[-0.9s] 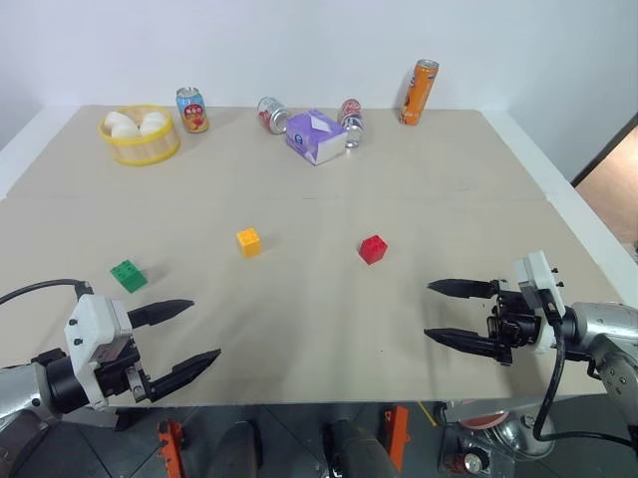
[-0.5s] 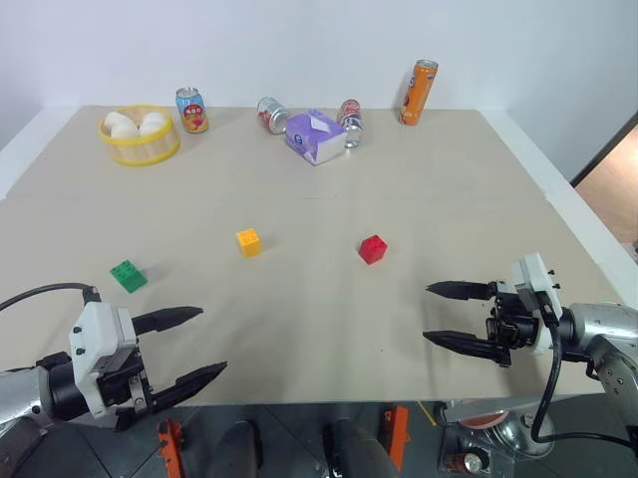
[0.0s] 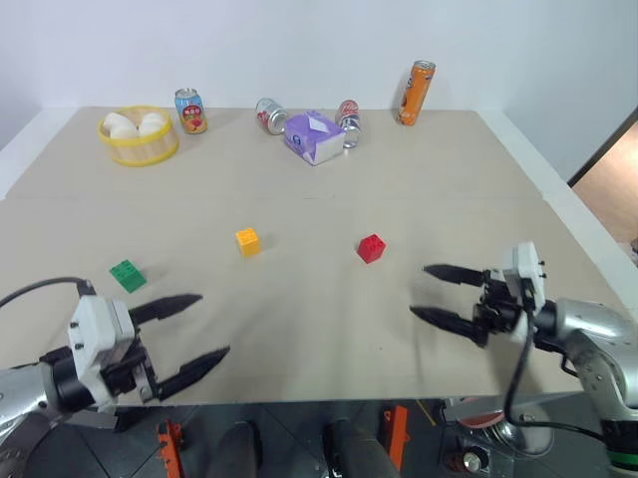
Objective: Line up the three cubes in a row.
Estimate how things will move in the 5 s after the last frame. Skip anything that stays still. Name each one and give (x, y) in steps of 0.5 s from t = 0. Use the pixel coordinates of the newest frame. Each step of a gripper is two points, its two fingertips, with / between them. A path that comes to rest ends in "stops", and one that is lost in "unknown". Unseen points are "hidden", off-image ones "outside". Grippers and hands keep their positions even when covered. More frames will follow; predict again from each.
red cube: (372, 249) (372, 249) (372, 249) (369, 274) (366, 299) (367, 312) stops
green cube: (129, 276) (129, 276) (129, 276) (129, 276) (129, 276) (129, 276) (125, 277) (122, 276) (116, 277) (115, 278) (135, 279)
left gripper: (202, 297)/(230, 348) (247, 266)/(277, 310) (285, 240)/(317, 277) (279, 259)/(304, 302) (273, 278)/(291, 328) (266, 294)/(278, 349) (247, 275)/(267, 323) (122, 266)/(153, 299) (94, 254)/(125, 284) (106, 266)/(136, 287) (130, 273)/(154, 289)
right gripper: (423, 268)/(410, 308) (407, 249)/(385, 272) (392, 236)/(361, 246) (376, 260)/(358, 279) (361, 285)/(355, 311) (361, 298)/(359, 326) (346, 284)/(357, 331) (286, 241)/(290, 290) (266, 227)/(264, 277) (266, 224)/(261, 274) (279, 224)/(275, 275)

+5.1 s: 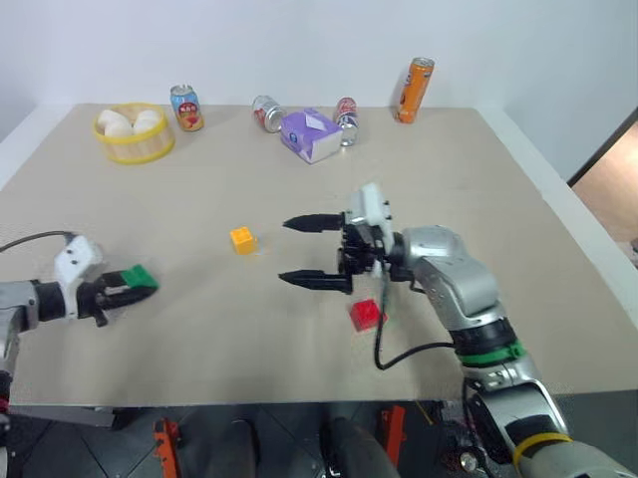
green cube: (140, 280) (273, 313) (290, 312) (298, 312) (304, 312) stops
yellow cube: (242, 240) (239, 241) (240, 241) (241, 241) hidden hidden hidden (241, 247) (240, 292) (238, 309) (240, 309)
left gripper: (136, 274)/(158, 289) (269, 301)/(286, 326) (289, 297)/(301, 327) (299, 293)/(306, 331) (288, 258)/(294, 300) (271, 250)/(281, 282) (254, 242)/(267, 265) (238, 242)/(254, 260) (239, 281)/(252, 306) (237, 297)/(249, 324) (248, 295)/(248, 346)
right gripper: (282, 224)/(278, 276) (366, 261)/(368, 312) (369, 254)/(369, 307) (370, 254)/(368, 307) (369, 248)/(367, 303) (362, 236)/(357, 288) (355, 224)/(348, 274) (352, 218)/(343, 267) (356, 237)/(352, 288) (358, 243)/(356, 294) (358, 243)/(356, 294)

